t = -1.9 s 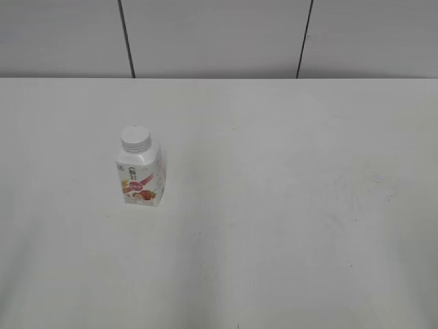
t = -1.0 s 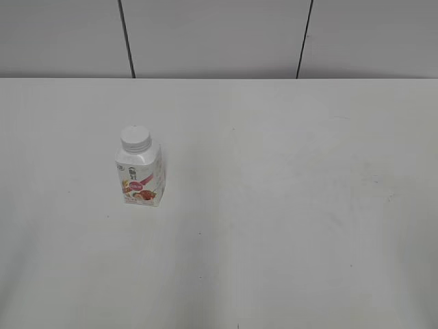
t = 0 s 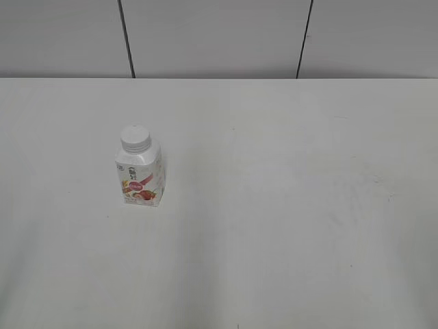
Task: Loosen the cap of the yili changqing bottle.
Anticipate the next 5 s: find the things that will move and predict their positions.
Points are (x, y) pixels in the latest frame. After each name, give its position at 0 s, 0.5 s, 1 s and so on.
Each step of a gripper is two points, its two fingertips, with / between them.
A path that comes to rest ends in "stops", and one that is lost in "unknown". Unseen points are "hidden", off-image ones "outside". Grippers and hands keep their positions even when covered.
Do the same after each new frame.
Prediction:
robot's left gripper: outside outside outside outside outside outside outside (7, 133)/(36, 142) (69, 178)/(91, 189) (95, 166)/(120, 189) (128, 158)/(145, 182)

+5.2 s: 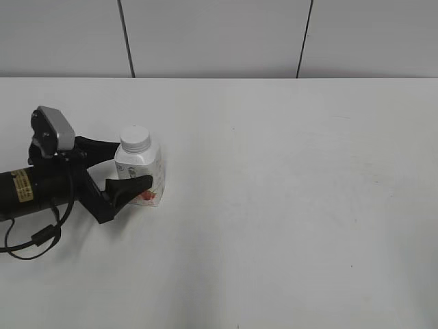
white yogurt bottle: (140, 172) (144, 173) (149, 178) (174, 192) (185, 199) stops
white bottle cap: (136, 136) (140, 138) (144, 142) (172, 156) (184, 163) stops
robot's left gripper: (134, 157)/(150, 181) (156, 158)/(170, 178) (160, 162)/(173, 182) (192, 179)/(203, 204) (197, 183)/(207, 208) stops
robot's right gripper: outside outside outside outside outside (388, 96)/(421, 75) (270, 101)/(299, 80) (193, 123)/(223, 104) (177, 154)/(210, 138) (176, 166)/(208, 150) (165, 153)/(196, 137)

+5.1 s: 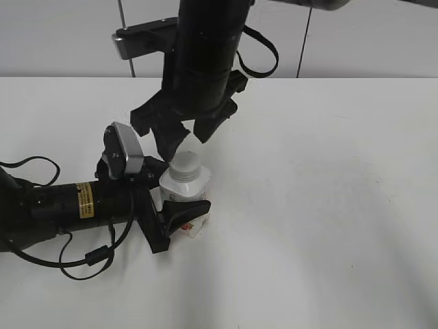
white bottle cap: (184, 163) (184, 163) (184, 163) (183, 156) (188, 122) (266, 111) (355, 122) (347, 175) (337, 184) stops
robot's left gripper: (197, 185)/(207, 209) (197, 185)/(207, 209) (197, 184)/(207, 209) (197, 184)/(207, 209) (197, 184)/(207, 209) (197, 184)/(207, 209) (197, 183)/(207, 208) (197, 183)/(207, 207) (197, 183)/(207, 207) (196, 183)/(207, 210) (163, 193)/(176, 221)
robot's right gripper: (165, 155)/(196, 138) (173, 171)/(200, 155) (176, 170)/(196, 155) (186, 172)/(186, 150) (181, 131)/(188, 109) (227, 94)/(252, 86) (339, 123)/(365, 118) (333, 175)/(356, 173) (326, 184)/(348, 181) (321, 188)/(356, 183) (324, 185)/(359, 180)

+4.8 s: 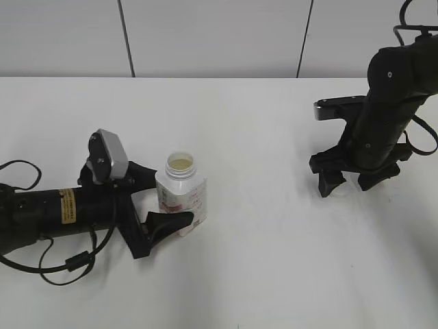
robot's left gripper: (179, 188)/(192, 217) (134, 186)/(148, 212) (66, 148)/(94, 168) outside/(19, 145) outside outside outside outside outside stops
robot's right gripper: (323, 191)/(358, 186) (324, 155)/(359, 150) (322, 103)/(358, 98) (335, 66)/(374, 60) (367, 73)/(407, 67) (418, 41)/outside outside outside outside outside outside

